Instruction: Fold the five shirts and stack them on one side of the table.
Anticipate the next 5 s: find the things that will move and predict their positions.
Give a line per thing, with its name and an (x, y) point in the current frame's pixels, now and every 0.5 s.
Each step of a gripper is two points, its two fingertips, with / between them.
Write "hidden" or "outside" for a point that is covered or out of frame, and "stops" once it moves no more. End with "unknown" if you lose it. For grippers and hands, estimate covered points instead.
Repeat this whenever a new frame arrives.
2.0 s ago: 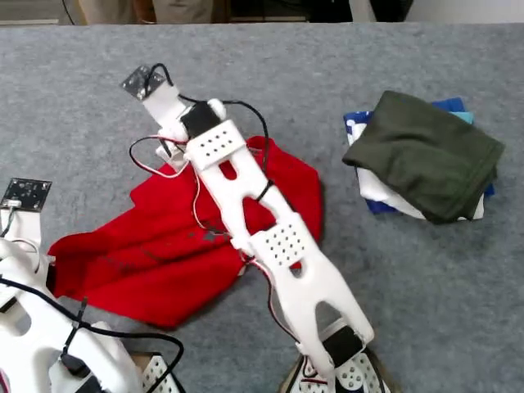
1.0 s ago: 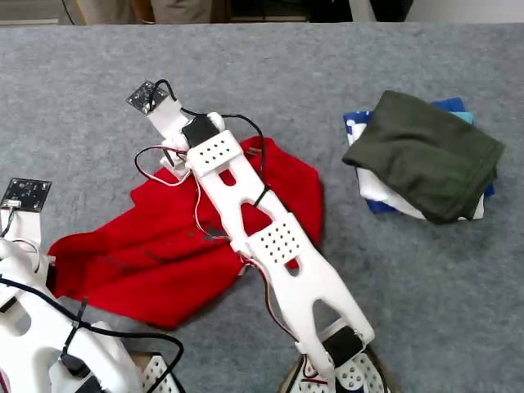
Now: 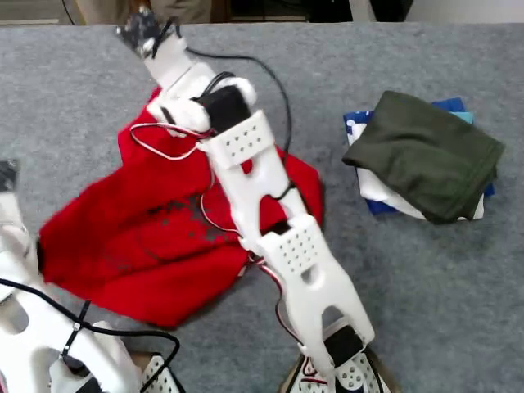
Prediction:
red T-shirt: (178, 216) (143, 131) (182, 172) (181, 185) (170, 159) (169, 152) (178, 174) (183, 190) (181, 195) (180, 200) (179, 200)
left gripper: (38, 253)/(43, 255) outside outside outside (0, 120)/(3, 116) (1, 119)/(6, 116) (30, 162)/(36, 161) (55, 204)/(61, 204) (64, 231)/(70, 231) (73, 255)/(80, 255) (78, 267)/(90, 266)
right gripper: (161, 98)/(167, 94) (225, 0)/(244, 0) (325, 3)/(346, 0) (283, 1)/(300, 0) (221, 0)/(232, 0) (218, 10)/(226, 8) (239, 74)/(246, 72) (256, 139)/(262, 136) (266, 182)/(272, 179) (274, 220)/(282, 216) (275, 238)/(289, 231)

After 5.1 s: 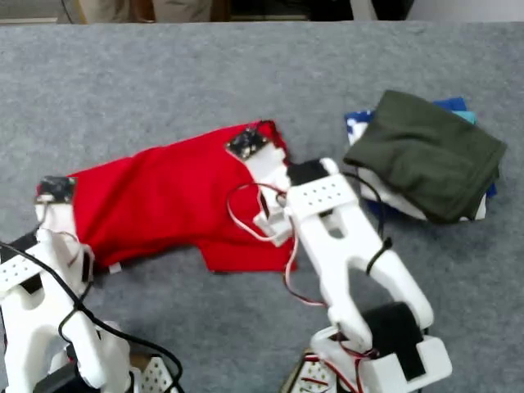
left gripper: (79, 269)/(92, 269) (30, 252)/(46, 249) (61, 237)/(77, 233) (60, 244)/(75, 239) (57, 226)/(71, 219) (61, 209)/(70, 202) (44, 200)/(54, 192) (43, 215)/(53, 206) (43, 233)/(53, 224) (42, 231)/(52, 223) (46, 226)/(56, 214)
right gripper: (275, 242)/(291, 234) (255, 201)/(272, 192) (213, 218)/(229, 209) (221, 227)/(237, 217) (246, 178)/(261, 170) (251, 153)/(266, 147) (248, 141)/(264, 136) (237, 183)/(251, 176) (224, 244)/(236, 233) (213, 267)/(224, 255) (228, 248)/(239, 237)

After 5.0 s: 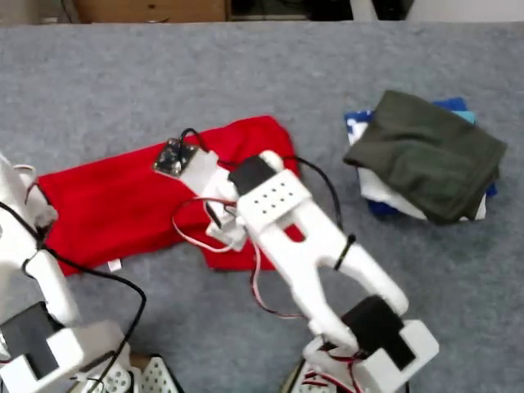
left gripper: (46, 226)/(56, 214) (79, 269)/(93, 260) (71, 276)/(81, 269) (65, 281)/(74, 276) (65, 282)/(71, 278) (63, 284)/(70, 279) (61, 285)/(67, 280) (59, 286)/(65, 280) (58, 285)/(66, 279) (61, 281)/(72, 273) (64, 277)/(77, 269)
right gripper: (228, 248)/(239, 237) (232, 257)/(244, 246) (234, 257)/(245, 246) (234, 259)/(245, 247) (224, 264)/(235, 253) (212, 269)/(222, 258) (212, 270)/(222, 259) (211, 271)/(221, 260) (213, 268)/(223, 258) (219, 260)/(229, 249) (224, 251)/(234, 242)

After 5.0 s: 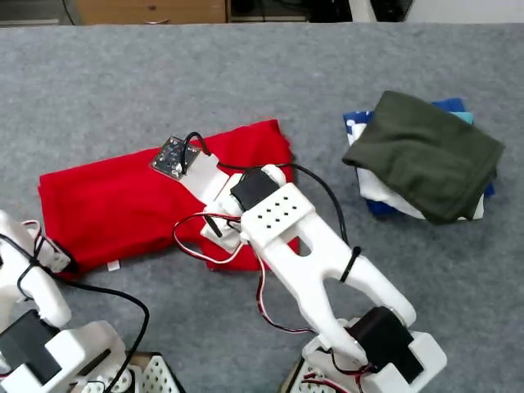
left gripper: (64, 277)/(77, 269) (62, 274)/(72, 269) (45, 260)/(53, 255) (67, 278)/(81, 272) (41, 233)/(52, 223) (63, 194)/(74, 182) (49, 198)/(62, 186) (50, 260)/(60, 253) (47, 265)/(55, 260) stops
right gripper: (224, 251)/(234, 242) (224, 251)/(234, 242) (228, 249)/(238, 239) (251, 214)/(263, 205) (257, 176)/(270, 169) (279, 153)/(292, 150) (272, 147)/(286, 142) (268, 214)/(281, 205) (277, 278)/(283, 265) (255, 289)/(259, 273) (252, 294)/(256, 277)

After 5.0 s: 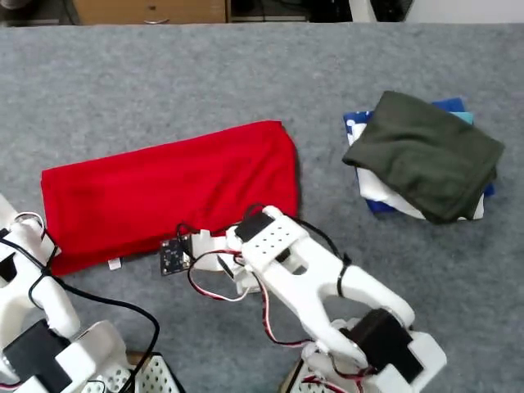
red T-shirt: (177, 198) (177, 199) (175, 198) (170, 195) (167, 192) (167, 192) (167, 192) (169, 190) (174, 188) (179, 185) (193, 181)
left gripper: (47, 265)/(55, 260) (47, 265)/(55, 260) (47, 265)/(55, 260) (47, 265)/(55, 260) (47, 261)/(56, 255) (49, 250)/(60, 240) (50, 238)/(63, 226) (58, 226)/(72, 212) (78, 211)/(89, 201) (97, 196)/(105, 190) (144, 178)/(151, 176)
right gripper: (251, 295)/(255, 277) (249, 277)/(252, 265) (246, 250)/(249, 243) (241, 207)/(243, 201) (238, 179)/(240, 172) (240, 181)/(243, 174) (242, 182)/(246, 175) (246, 179)/(250, 172) (253, 169)/(258, 162) (260, 159)/(266, 152) (285, 151)/(293, 145)

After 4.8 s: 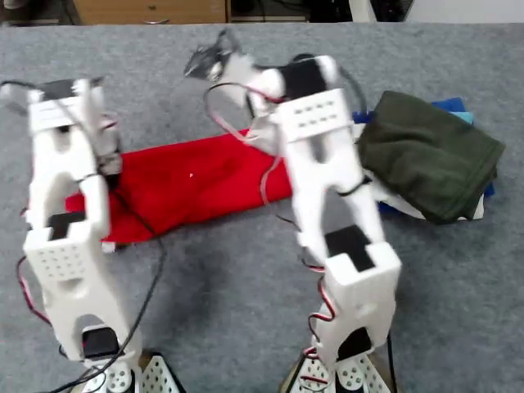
red T-shirt: (182, 183) (209, 178) (230, 174) (227, 177) (227, 175) (228, 174) (235, 173) stops
left gripper: (108, 187)/(115, 183) (197, 165)/(204, 164) (269, 147)/(279, 146) (272, 141)/(298, 138) (100, 123)/(119, 117) (39, 212)/(51, 206) (61, 271)/(70, 265) (69, 266)/(78, 260) (125, 208)/(137, 205) (93, 246)/(106, 242) (102, 268)/(115, 265)
right gripper: (264, 152)/(271, 146) (317, 150)/(325, 143) (360, 147)/(368, 142) (360, 147)/(368, 142) (274, 168)/(284, 159) (254, 190)/(264, 182) (293, 191)/(301, 183) (285, 199)/(293, 192) (302, 182)/(311, 174) (309, 214)/(318, 206) (278, 186)/(291, 184)

